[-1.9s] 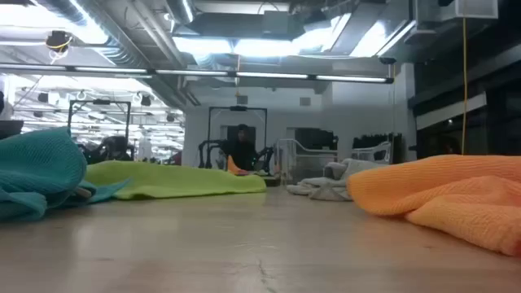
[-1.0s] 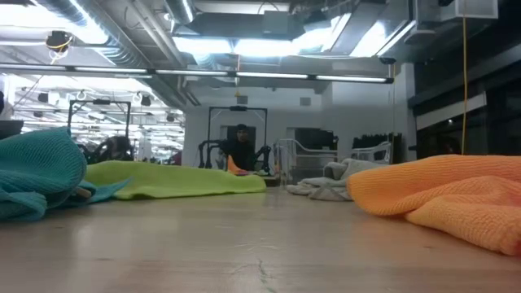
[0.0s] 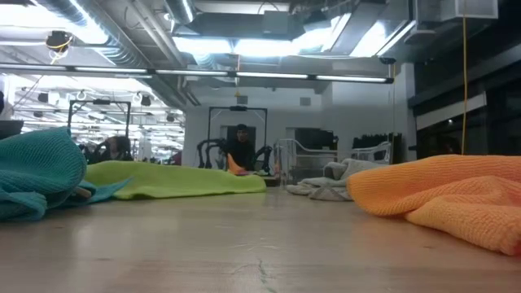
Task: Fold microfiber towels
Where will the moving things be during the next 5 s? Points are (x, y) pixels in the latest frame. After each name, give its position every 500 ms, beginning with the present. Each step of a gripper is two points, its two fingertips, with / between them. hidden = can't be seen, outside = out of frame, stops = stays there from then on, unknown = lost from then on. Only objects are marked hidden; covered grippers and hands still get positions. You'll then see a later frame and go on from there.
gray waffle towel: (346, 181) (346, 181) (346, 181) (346, 181) (346, 181) (346, 181) (345, 180) (343, 179) (340, 177) (327, 164) (323, 133)
robot's left gripper: outside outside outside outside (184, 8)/outside (203, 47)/(202, 40) (227, 85)/(228, 81) (232, 88)/(233, 84) stops
robot's right gripper: outside outside outside (356, 5)/(353, 22) (341, 79)/(336, 92) (335, 131)/(325, 140) (333, 192)/(328, 189) (319, 201)/(318, 198) (313, 195)/(313, 194) (296, 119)/(296, 119) (300, 15)/(300, 14)

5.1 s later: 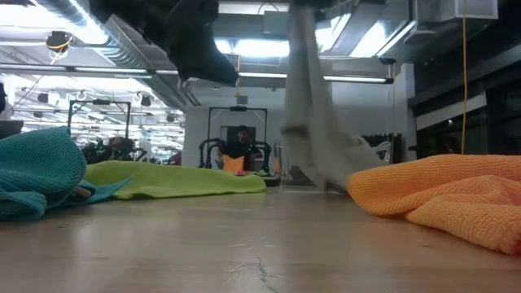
gray waffle towel: (322, 127) (316, 110) (348, 122) (346, 119) (341, 114) (323, 105) (330, 105) (325, 105) stops
robot's left gripper: (236, 83)/(238, 79) (242, 73)/(243, 67) (284, 15)/(285, 5) (308, 37)/(311, 27) (306, 46)/(313, 29) (303, 67)/(312, 54) (298, 86)/(306, 74) (292, 102)/(300, 92) (283, 119)/(291, 111) (274, 123)/(282, 115) (273, 125)/(279, 118)
robot's right gripper: (298, 2)/(298, 2) outside outside outside outside outside outside outside outside outside outside

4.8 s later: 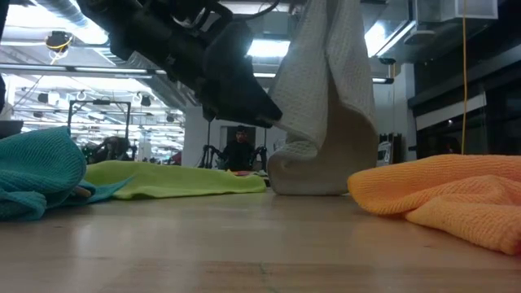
gray waffle towel: (324, 104) (321, 102) (314, 95) (282, 68) (267, 65) (270, 59) (239, 54) (234, 57) (232, 61) (245, 64) (248, 70)
robot's left gripper: (273, 125)/(280, 118) (275, 123)/(277, 121) (252, 36)/(252, 36) outside outside outside outside outside stops
robot's right gripper: outside outside outside outside outside outside outside (328, 5)/(328, 5) outside outside outside

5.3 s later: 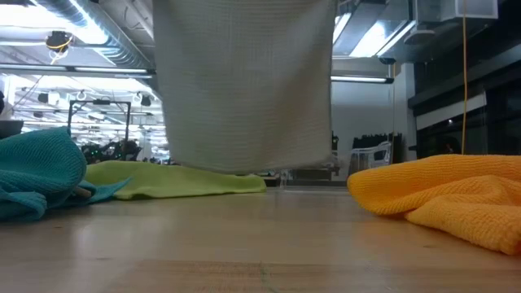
gray waffle towel: (246, 75) (241, 69) (242, 87) (246, 96) (233, 111) (227, 131) (222, 150) (221, 152) (223, 139) (222, 132) (215, 136)
robot's left gripper: outside outside (151, 1)/(151, 1) outside (102, 2)/(102, 2) (79, 22)/(79, 22) (101, 59)/(101, 59) (104, 74)/(104, 74) (99, 75)/(99, 75) (52, 38)/(52, 38) (20, 22)/(20, 22)
robot's right gripper: outside outside outside outside outside outside (354, 53)/(353, 53) outside outside outside outside

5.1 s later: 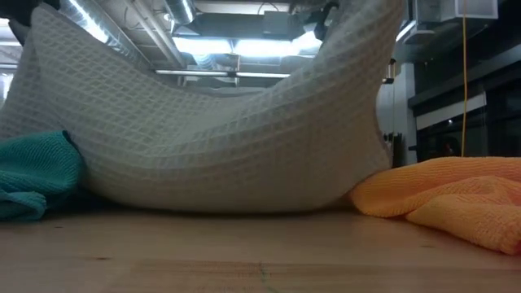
gray waffle towel: (213, 137) (208, 164) (208, 169) (208, 176) (213, 184) (221, 192) stops
robot's left gripper: (30, 28)/(30, 28) (88, 72)/(88, 72) (104, 90)/(104, 90) (115, 108)/(115, 108) (119, 126)/(119, 126) (118, 127)/(119, 128) (142, 100)/(146, 99) (155, 90)/(158, 85) (161, 106)/(164, 103) stops
robot's right gripper: outside (335, 94)/(335, 94) (332, 127)/(332, 127) (342, 159)/(342, 159) (340, 174)/(340, 174) (340, 175)/(340, 176) (349, 140)/(345, 142) (366, 138)/(359, 140) (307, 114)/(302, 118) (413, 160)/(405, 163) (513, 146)/(497, 154)

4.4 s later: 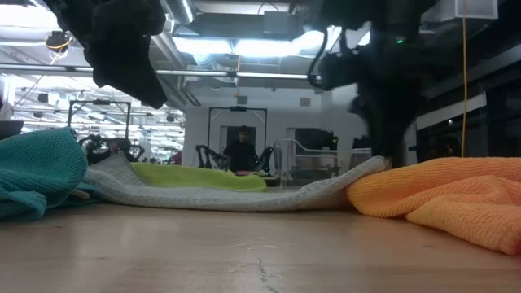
gray waffle towel: (223, 194) (223, 194) (223, 194) (228, 195) (233, 196) hidden (234, 197) stops
orange microfiber towel: (456, 197) (456, 197) (456, 197) (471, 197) (403, 168) (182, 128) (78, 137) (84, 125) (93, 128) (92, 158) (91, 188)
robot's left gripper: (161, 108)/(164, 104) (161, 107)/(164, 104) (159, 109)/(160, 107) (159, 109)/(160, 107) (159, 109)/(160, 107) (170, 97)/(171, 99) stops
robot's right gripper: (389, 161)/(382, 162) (488, 148)/(476, 155) outside/(515, 180) outside outside outside outside outside outside outside (267, 63)/(269, 65)

